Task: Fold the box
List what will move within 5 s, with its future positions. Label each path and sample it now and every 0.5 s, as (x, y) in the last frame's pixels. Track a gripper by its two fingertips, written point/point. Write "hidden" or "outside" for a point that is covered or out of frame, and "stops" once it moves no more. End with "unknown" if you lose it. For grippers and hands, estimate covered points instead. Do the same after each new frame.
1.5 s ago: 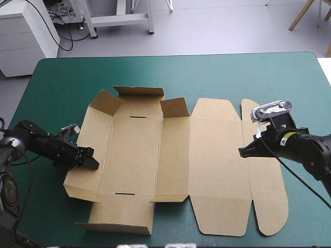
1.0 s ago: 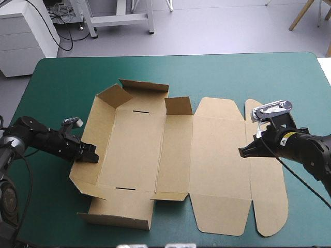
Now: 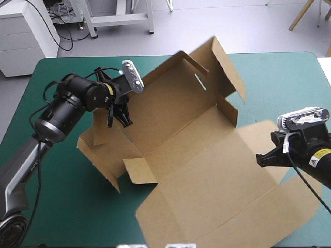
brown cardboard box: (194, 154) (190, 162) (185, 169) (181, 177) (181, 177) (180, 177) (180, 177) (178, 177) (177, 176) stops
left gripper: (129, 124)/(127, 125) (131, 115)/(129, 118) (132, 105)/(132, 110) (134, 96)/(134, 103) (136, 101)/(136, 108) (137, 107)/(137, 113) (138, 107)/(138, 113) (136, 107)/(136, 113) stops
right gripper: (257, 159)/(260, 161) (259, 156)/(264, 151) (261, 153)/(267, 141) (263, 150)/(271, 131) (243, 114)/(252, 108) (224, 79)/(233, 85) (220, 94)/(228, 103) (233, 123)/(242, 131) (231, 148)/(240, 154) (224, 153)/(232, 162) (211, 151)/(221, 158)

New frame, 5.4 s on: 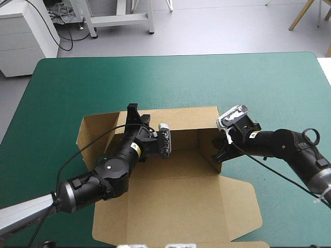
brown cardboard box: (174, 175) (173, 175) (171, 175) (172, 175) (172, 175) (173, 175) (187, 169) (190, 167) (193, 165) (192, 162) (192, 161)
left gripper: (133, 106)/(133, 113) (134, 110)/(142, 119) (149, 119)/(145, 134) (151, 136)/(147, 148) (124, 123)/(125, 135) (112, 133)/(104, 132) (74, 126)/(69, 127) (67, 120)/(63, 121) (68, 118)/(64, 119) (66, 119)/(63, 120) (67, 120)/(63, 122)
right gripper: (214, 158)/(216, 145) (212, 157)/(216, 143) (211, 156)/(215, 141) (212, 155)/(215, 141) (212, 155)/(215, 141) (213, 155)/(216, 140) (226, 142)/(234, 137) (227, 132)/(235, 130) (210, 109)/(220, 108) (206, 107)/(217, 110) (214, 101)/(226, 105)

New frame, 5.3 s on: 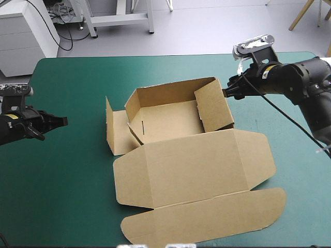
brown cardboard box: (192, 161) (192, 161) (192, 161) (193, 161) (216, 152) (237, 144) (230, 144) (228, 145) (226, 141) (217, 132) (209, 123)
left gripper: (68, 121)/(64, 122) (68, 121)/(65, 123) (68, 121)/(65, 123) (68, 121)/(65, 123) (67, 128)/(64, 130) (73, 135)/(71, 137) (109, 137)/(108, 139) (132, 134)/(132, 136) (142, 116)/(141, 119) (150, 104)/(143, 107) (159, 94)/(144, 95)
right gripper: (223, 93)/(235, 97) (218, 98)/(231, 103) (204, 108)/(215, 112) (202, 109)/(212, 111) (238, 100)/(248, 101) (272, 91)/(282, 92) (269, 92)/(279, 93) (266, 94)/(277, 94) (264, 92)/(274, 93) (253, 86)/(263, 87) (242, 79)/(252, 81)

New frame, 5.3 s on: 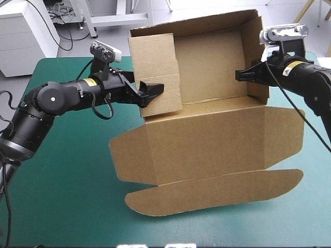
brown cardboard box: (204, 117) (194, 108) (191, 107) (195, 123) (191, 151) (187, 162) (185, 168) (190, 169) stops
left gripper: (163, 87)/(144, 88) (154, 78)/(138, 83) (150, 81)/(138, 83) (155, 89)/(144, 91) (160, 106)/(150, 106) (162, 116)/(153, 116) (162, 122)/(153, 122) (163, 124)/(145, 123) (157, 118)/(140, 117) (136, 111)/(124, 114) (106, 140)/(94, 138)
right gripper: (236, 75)/(246, 77) (220, 71)/(231, 73) (219, 72)/(231, 73) (221, 83)/(231, 84) (210, 99)/(220, 99) (202, 109)/(212, 110) (198, 116)/(209, 116) (197, 118)/(210, 122) (198, 114)/(209, 120) (204, 103)/(215, 109) (206, 103)/(217, 109)

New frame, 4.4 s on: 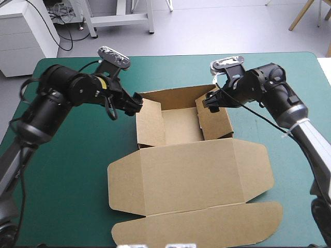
brown cardboard box: (190, 169) (190, 169) (190, 169) (190, 169) (191, 168) (213, 161) (266, 146) (277, 146) stops
left gripper: (141, 106)/(129, 110) (111, 135)/(99, 134) (88, 171)/(78, 166) (79, 201)/(71, 195) (74, 207)/(67, 202) (72, 210)/(65, 205) (71, 210)/(65, 205) (71, 210)/(65, 205) (70, 209)/(64, 204) (74, 212)/(67, 206) (79, 222)/(70, 198)
right gripper: (203, 103)/(214, 110) (206, 103)/(217, 109) (204, 105)/(215, 111) (200, 111)/(210, 116) (197, 114)/(207, 116) (224, 111)/(233, 112) (294, 99)/(302, 103) (309, 102)/(320, 115) (313, 90)/(319, 100) (267, 90)/(279, 93) (264, 147)/(279, 140)

